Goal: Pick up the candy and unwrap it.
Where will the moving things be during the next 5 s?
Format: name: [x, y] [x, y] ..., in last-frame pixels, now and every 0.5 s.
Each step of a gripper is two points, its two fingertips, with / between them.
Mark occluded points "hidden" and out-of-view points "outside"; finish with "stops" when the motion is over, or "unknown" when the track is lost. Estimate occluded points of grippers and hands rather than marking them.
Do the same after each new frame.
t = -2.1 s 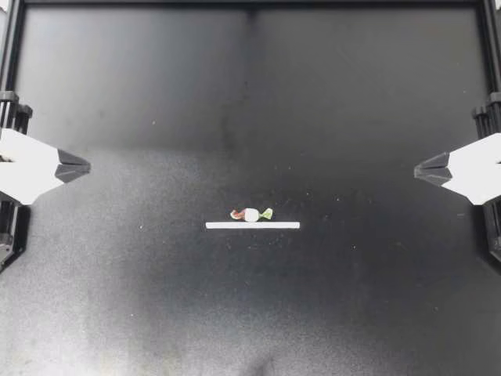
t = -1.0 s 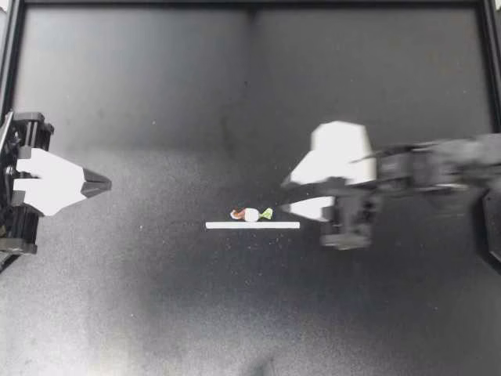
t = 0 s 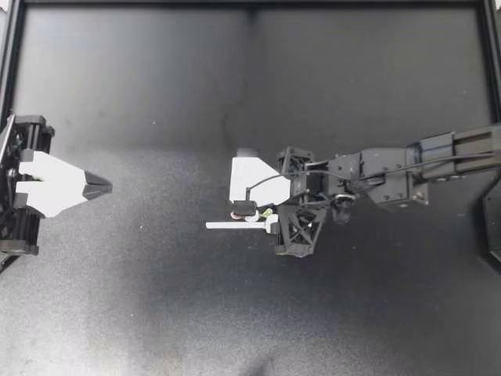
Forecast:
wrapped candy: [251, 215] [250, 214] [247, 194] [243, 197] [236, 205] [236, 206] [238, 207] [237, 204] [240, 199] [242, 195] [245, 193]
robot's left gripper: [100, 184]/[100, 188] [101, 185]/[101, 189] [135, 184]/[135, 196] [175, 166]/[175, 213] [201, 165]/[200, 211] [215, 174]/[214, 214] [217, 200]/[217, 200] [208, 200]/[208, 200] [209, 200]/[209, 200] [212, 197]/[212, 197] [216, 197]/[216, 197]
robot's right gripper: [266, 229]/[268, 196] [271, 214]/[271, 212] [267, 196]/[267, 196] [266, 204]/[266, 204] [259, 207]/[259, 207] [260, 208]/[260, 208] [260, 209]/[260, 209] [268, 207]/[268, 207] [274, 202]/[274, 202] [275, 196]/[275, 196] [267, 193]/[267, 193]

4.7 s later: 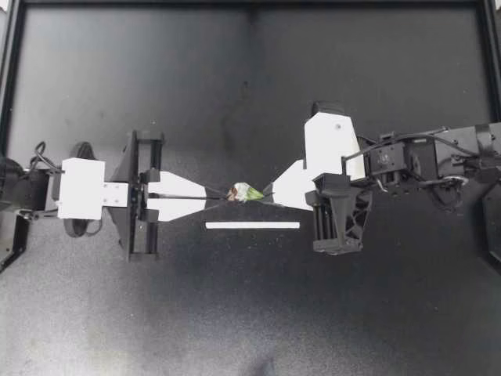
wrapped candy: [243, 193] [246, 194] [247, 193] [247, 187] [248, 185] [249, 183] [249, 183] [248, 182] [247, 186] [246, 191] [246, 185]
robot's left gripper: [217, 197]/[217, 197] [213, 196]/[213, 196] [218, 195]/[218, 195] [218, 186]/[218, 186] [216, 186]/[216, 186] [215, 186]/[215, 186] [215, 186]/[215, 186] [215, 186]/[215, 186] [213, 190]/[213, 190] [214, 184]/[214, 184] [214, 183]/[214, 183]
robot's right gripper: [267, 195]/[267, 195] [277, 194]/[277, 194] [272, 193]/[272, 193] [269, 193]/[269, 190] [266, 202]/[269, 150] [261, 198]/[261, 141] [252, 204]/[251, 150] [249, 198]/[248, 161] [248, 191]/[248, 180] [249, 210]/[247, 176] [248, 212]/[242, 161]

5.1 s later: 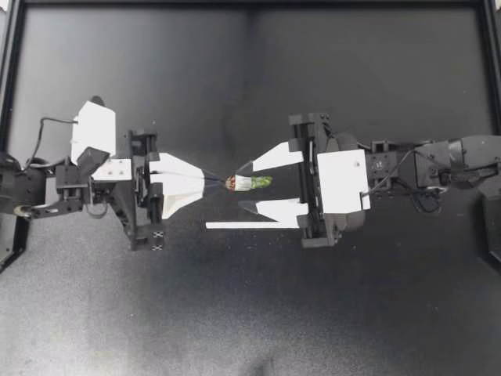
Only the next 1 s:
robot's right gripper: [247, 208]/[242, 158] [247, 192]/[244, 157] [247, 173]/[247, 170]

